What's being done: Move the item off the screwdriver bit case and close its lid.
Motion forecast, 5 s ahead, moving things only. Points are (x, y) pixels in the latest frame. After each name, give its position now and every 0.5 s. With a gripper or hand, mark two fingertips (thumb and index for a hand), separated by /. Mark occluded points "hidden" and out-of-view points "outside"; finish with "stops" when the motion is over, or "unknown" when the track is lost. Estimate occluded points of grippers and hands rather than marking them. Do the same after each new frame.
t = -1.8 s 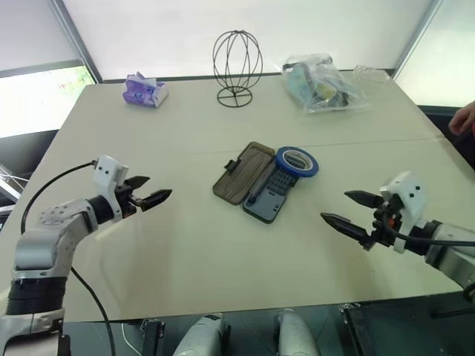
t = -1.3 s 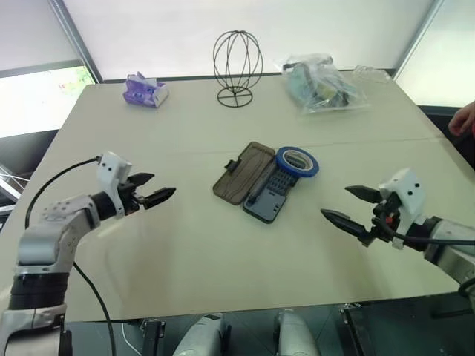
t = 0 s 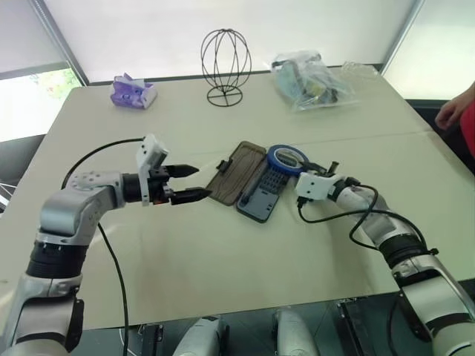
blue tape roll: (288, 159) (315, 161) (348, 164) (380, 167) hidden (382, 171) stops
screwdriver bit case with translucent lid: (252, 181) (252, 181) (252, 181) (252, 181) (255, 181) (256, 187) (240, 214) (230, 232) (235, 225) stops
left gripper: (200, 170)/(212, 192) (201, 170)/(215, 191) (203, 168)/(218, 188) (204, 165)/(220, 185) (212, 165)/(222, 175) (225, 174)/(226, 177) (218, 188)/(219, 191) (214, 196)/(215, 199) (217, 176)/(220, 198) (204, 201)/(209, 220) (200, 236)/(202, 243)
right gripper: (297, 162)/(294, 168) (338, 160)/(327, 171) (385, 155)/(362, 174) (431, 151)/(398, 177) (393, 141)/(358, 159) (341, 140)/(310, 154) (344, 163)/(318, 182) (344, 182)/(323, 204) (336, 184)/(316, 206) (323, 172)/(304, 194) (291, 168)/(277, 190)
human hand: (448, 125)/(441, 128) (450, 121)/(442, 123) (453, 116)/(445, 117) (456, 111)/(448, 111) (448, 103)/(440, 103) (441, 96)/(434, 97) outside outside outside outside outside

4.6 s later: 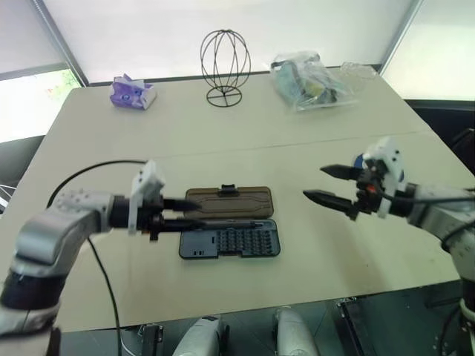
blue tape roll: (378, 169) (383, 171) (383, 171) (374, 173) (373, 173) (373, 171) (373, 169) (373, 168) (372, 168) (365, 170) (367, 172)
screwdriver bit case with translucent lid: (229, 222) (234, 222) (232, 222) (228, 226) (226, 224) (225, 224) (223, 223) (223, 223) stops
left gripper: (201, 206)/(207, 224) (200, 244)/(200, 248) (202, 244)/(203, 247) (202, 248)/(203, 251) (203, 246)/(203, 249) (201, 239)/(201, 242) (199, 232)/(199, 235) (200, 238)/(200, 240) (200, 241)/(201, 244) (195, 242)/(196, 245) (197, 239)/(197, 242)
right gripper: (320, 169)/(302, 192) (284, 168)/(271, 190) (269, 182)/(255, 195) (255, 191)/(251, 198) (248, 185)/(249, 190) (249, 175)/(249, 179) (250, 166)/(249, 169) (249, 163)/(243, 177) (237, 179)/(230, 192) (232, 191)/(229, 199) (233, 193)/(232, 199)

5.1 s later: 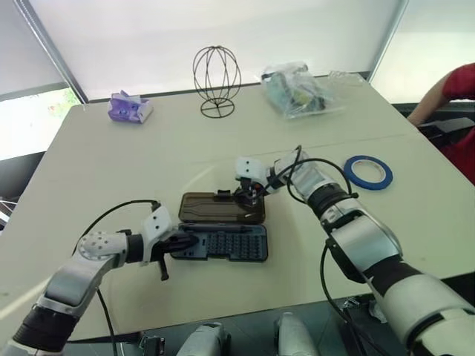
blue tape roll: (368, 172) (373, 172) (377, 171) (371, 169) (368, 166) (373, 167) (379, 170) (372, 168) (368, 169) (371, 173) (381, 179)
screwdriver bit case with translucent lid: (221, 226) (223, 214) (228, 206) (227, 203) (229, 204) (236, 216) (240, 215) (236, 215) (234, 215) (235, 216) (241, 217)
left gripper: (198, 238)/(198, 241) (200, 237)/(200, 240) (207, 220)/(207, 224) (204, 192)/(203, 196) (206, 181)/(205, 184) (222, 197)/(222, 200) (237, 153)/(237, 156) (237, 179)/(236, 181) (237, 195)/(235, 197) (236, 197)/(234, 199) (242, 197)/(240, 200)
right gripper: (234, 193)/(233, 199) (228, 177)/(232, 182) (242, 168)/(246, 174) (241, 160)/(243, 174) (260, 149)/(258, 182) (319, 172)/(309, 210) (248, 227)/(245, 246) (235, 226)/(237, 239) (227, 226)/(232, 234) (228, 227)/(232, 233) (242, 227)/(245, 232)

